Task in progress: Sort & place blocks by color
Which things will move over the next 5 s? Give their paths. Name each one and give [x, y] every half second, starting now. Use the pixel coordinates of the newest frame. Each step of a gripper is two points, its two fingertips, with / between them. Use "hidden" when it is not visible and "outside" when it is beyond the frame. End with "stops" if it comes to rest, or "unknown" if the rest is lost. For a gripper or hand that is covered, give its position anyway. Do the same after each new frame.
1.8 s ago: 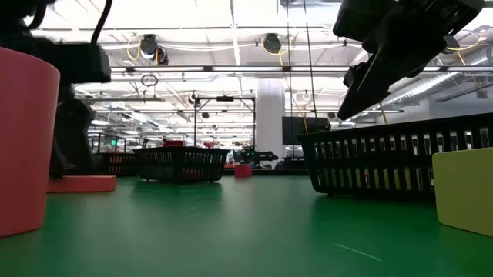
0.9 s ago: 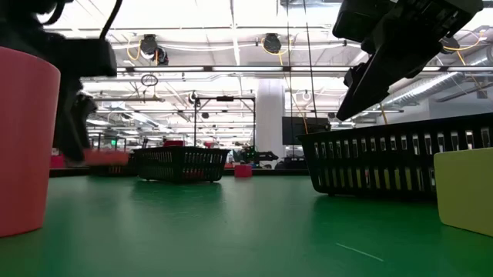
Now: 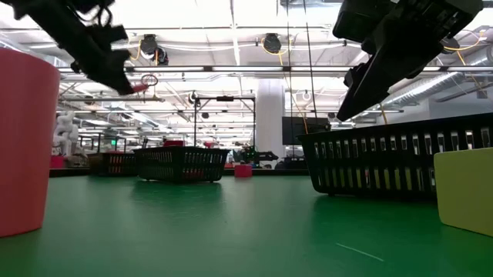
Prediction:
robot's left gripper: [128, 93]/[134, 94] [126, 130]/[132, 131] [113, 144]/[124, 147] [118, 142]/[132, 146] [159, 100]/[163, 90] [166, 68]/[158, 50] [166, 81]/[157, 62] [160, 88]/[146, 69] stops
robot's right gripper: [357, 100]/[341, 118] [357, 100]/[341, 118] [358, 100]/[340, 117] [345, 104]/[333, 116] [316, 111]/[321, 115] [304, 125]/[317, 129] [324, 129]/[337, 129] [348, 150]/[360, 148] [363, 163]/[371, 158] [365, 162]/[371, 157] [403, 163]/[407, 160]

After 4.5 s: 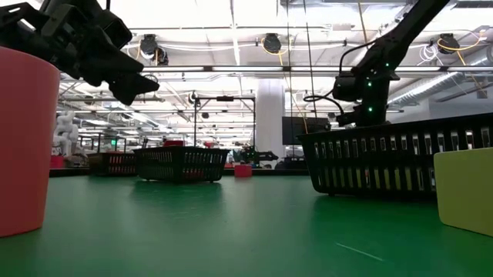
red block: hidden hidden hidden hidden hidden hidden hidden [263, 62] [233, 91] [202, 120] hidden
robot's left gripper: [158, 87]/[143, 69] [159, 88]/[145, 71] [155, 92]/[139, 75] [152, 94]/[138, 76] [149, 92]/[134, 74] [150, 92]/[135, 74] [160, 80]/[149, 66] [169, 63]/[167, 59] [167, 68]/[168, 64] [166, 74]/[166, 71] [163, 69]/[156, 61]
robot's right gripper: [364, 162]/[371, 157] [399, 163]/[404, 161] [446, 152]/[451, 149] outside outside outside [378, 111]/[382, 118] [255, 58]/[257, 67] [207, 83]/[210, 90] [191, 116]/[196, 122] [192, 121]/[199, 128]

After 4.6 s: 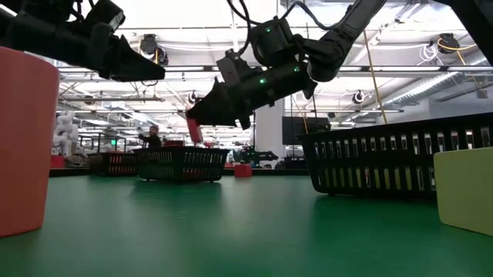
green arch block: hidden hidden hidden hidden hidden hidden hidden hidden hidden [333, 29] [334, 104]
robot's left gripper: [166, 76]/[166, 71] [158, 63]/[146, 52] [119, 71]/[95, 50] [21, 113]/[19, 95] outside outside outside [39, 114]/[29, 103] [237, 14]/[237, 1] [317, 30]/[320, 15] [333, 58]/[340, 39]
robot's right gripper: [191, 115]/[196, 122] [193, 119]/[200, 127] [223, 89]/[230, 99] [262, 68]/[269, 78] [280, 53]/[285, 65] [278, 45]/[284, 59] [278, 43]/[283, 58] [287, 46]/[291, 60] [309, 59]/[317, 68] [321, 57]/[331, 65] [321, 56]/[331, 65]

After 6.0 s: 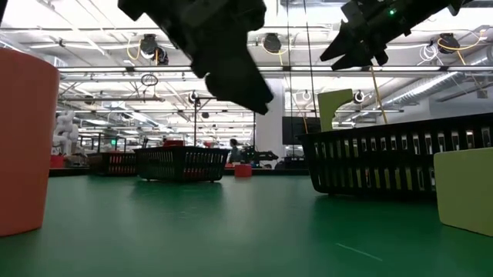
robot's left gripper: [266, 113]/[270, 102] [287, 97]/[295, 85] [299, 84]/[305, 68] [295, 92]/[302, 79] [333, 105]/[346, 99] [283, 86]/[289, 88] [248, 45]/[252, 32] [194, 30]/[193, 12] [173, 56]/[171, 42] [173, 61]/[171, 48] [174, 61]/[174, 51]
robot's right gripper: [322, 58]/[332, 67] [321, 57]/[331, 66] [321, 57]/[331, 66] [319, 55]/[329, 65] [319, 54]/[329, 64] [321, 57]/[329, 67] [320, 55]/[329, 66] [301, 55]/[309, 65] [272, 77]/[283, 85] [268, 69]/[273, 79] [269, 71]/[277, 78]

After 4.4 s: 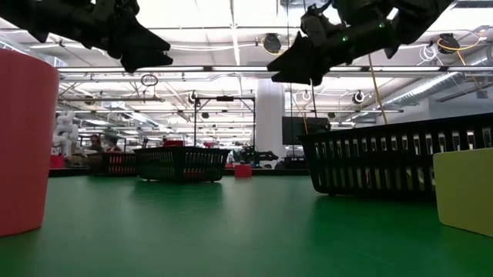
robot's left gripper: [173, 61]/[171, 48] [173, 63]/[172, 52] [180, 68]/[182, 52] [182, 77]/[185, 62] [185, 65]/[188, 51] [182, 64]/[184, 53] [181, 65]/[183, 55] [179, 70]/[180, 61] [177, 74]/[179, 65] [176, 75]/[178, 66] [174, 80]/[175, 71]
robot's right gripper: [268, 69]/[273, 79] [270, 74]/[278, 82] [267, 60]/[276, 68] [255, 45]/[262, 53] [261, 43]/[273, 44] [305, 93]/[317, 91] [345, 142]/[353, 138] [360, 158]/[365, 154] [366, 162]/[368, 159] [367, 176]/[369, 174] [358, 172]/[358, 171]

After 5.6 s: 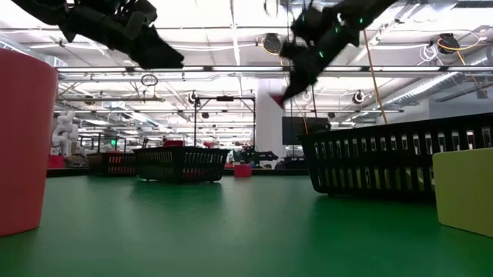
orange triangular block: [279, 100] [251, 74] [233, 61] [226, 52] [224, 48] [223, 48] [211, 57] [186, 73] hidden hidden hidden
robot's left gripper: [183, 67]/[184, 60] [208, 56]/[208, 49] [222, 53]/[225, 44] [225, 47]/[226, 35] [226, 41]/[226, 31] [227, 37]/[227, 31] [224, 43]/[225, 38] [179, 74]/[184, 73] [140, 108]/[147, 111] [127, 131]/[141, 138] [132, 119]/[153, 125]
robot's right gripper: [282, 106]/[282, 107] [248, 73]/[248, 75] [232, 69]/[232, 72] [223, 51]/[223, 55] [222, 48]/[222, 52] [221, 46]/[221, 50] [221, 50]/[224, 57] [235, 79]/[242, 82] [235, 80]/[243, 83] stops

